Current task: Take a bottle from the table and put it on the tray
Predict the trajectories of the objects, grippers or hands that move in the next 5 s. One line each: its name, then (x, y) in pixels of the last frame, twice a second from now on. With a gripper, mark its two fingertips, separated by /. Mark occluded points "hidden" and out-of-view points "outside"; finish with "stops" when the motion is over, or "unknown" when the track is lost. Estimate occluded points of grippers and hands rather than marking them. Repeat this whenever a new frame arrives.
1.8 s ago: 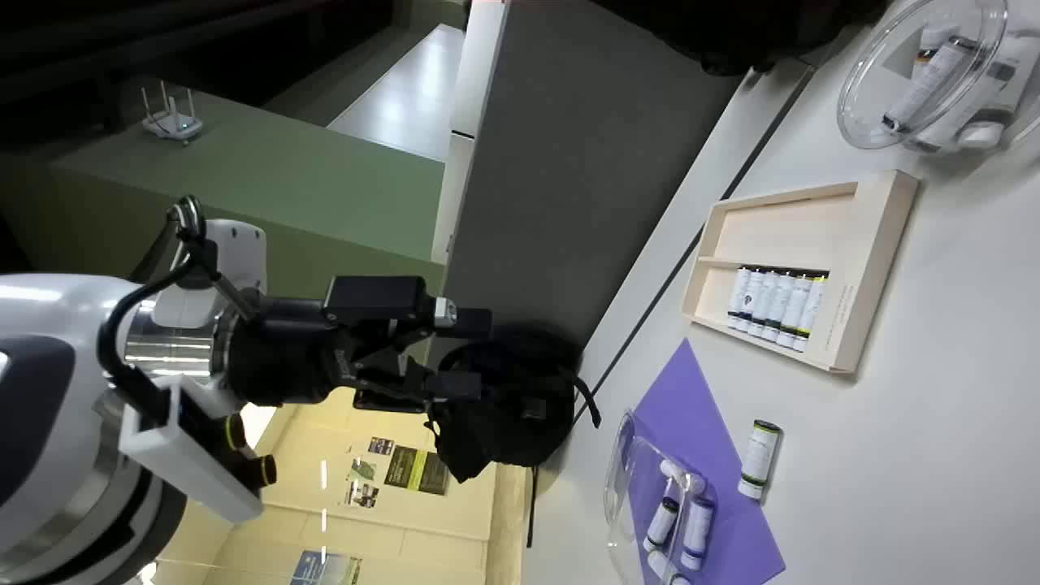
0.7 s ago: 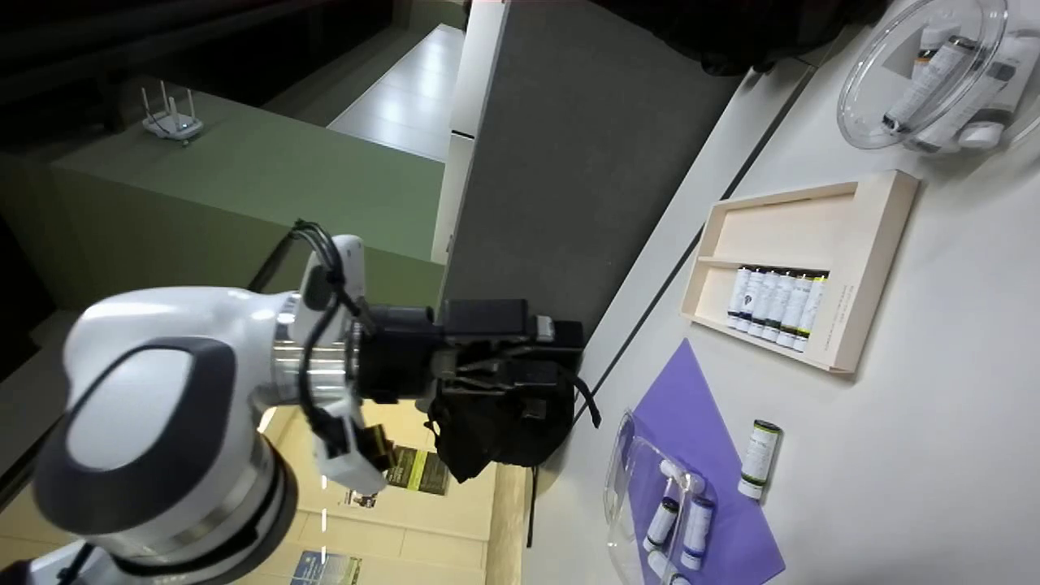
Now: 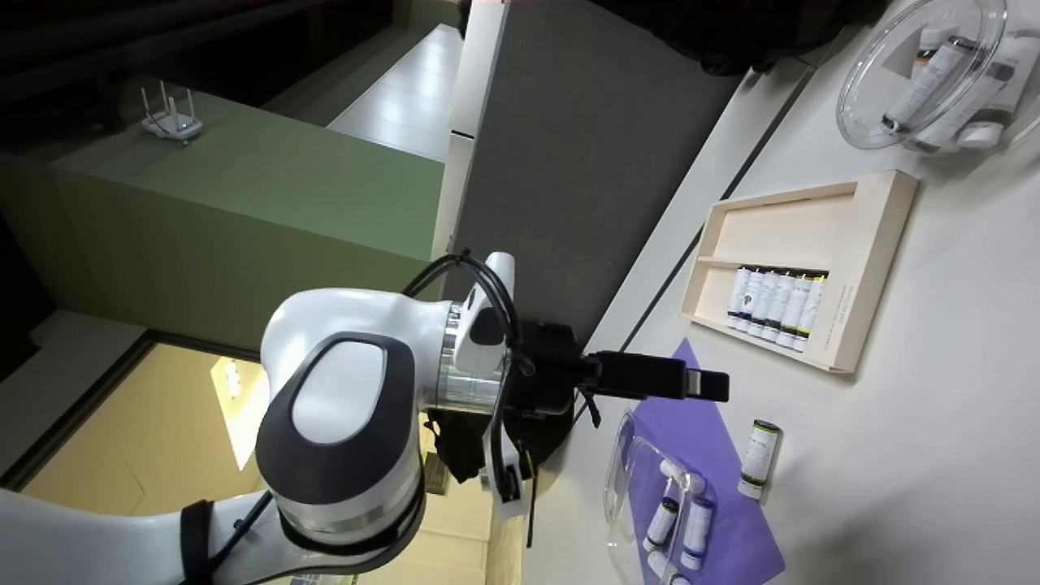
white paint tube with green band: (759, 460) (759, 460) (759, 460) (757, 459) (750, 444) (731, 408) (692, 366) (692, 360) (687, 320) (686, 277) (694, 279)
gripper: (723, 381)/(674, 383) (736, 410)/(685, 406) (754, 425)/(701, 414) (767, 439)/(724, 427) (766, 434)/(746, 428) (747, 386)/(729, 383) (707, 348)/(692, 347) (709, 349)/(693, 348) (699, 302)/(685, 303) (701, 260)/(689, 263) (711, 263)/(697, 265)

